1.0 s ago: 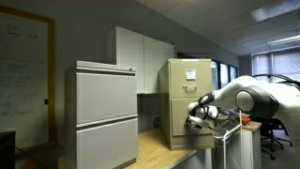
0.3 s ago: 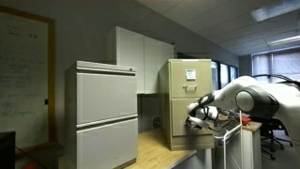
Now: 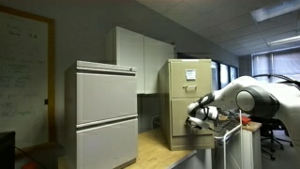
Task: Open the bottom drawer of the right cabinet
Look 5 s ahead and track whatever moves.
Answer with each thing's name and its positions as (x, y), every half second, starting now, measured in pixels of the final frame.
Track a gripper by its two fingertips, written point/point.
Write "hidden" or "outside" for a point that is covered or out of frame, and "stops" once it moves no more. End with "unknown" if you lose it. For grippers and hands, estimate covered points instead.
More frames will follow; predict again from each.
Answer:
olive metal file drawer: (192, 117) (193, 118) (194, 118) (194, 118) (194, 119) (196, 120) (198, 122) (200, 124) (201, 124) (202, 125) (204, 126)
gripper: (192, 128)/(190, 126) (191, 127)/(191, 126) (192, 128)/(191, 128) (192, 128)/(192, 128) (192, 129)/(191, 128) (194, 130)/(193, 129) (196, 132)/(195, 132) (198, 134)/(198, 134) (200, 136)/(200, 135) (201, 137)/(201, 136) (202, 137)/(201, 137)

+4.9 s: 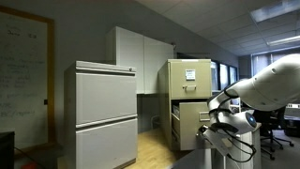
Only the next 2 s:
olive metal file drawer: (203, 126) (205, 128) (207, 131) (208, 131) (205, 128)
gripper: (202, 137)/(201, 136) (205, 140)/(205, 139) (212, 145)/(211, 144) (215, 154)/(213, 144) (209, 154)/(207, 139)

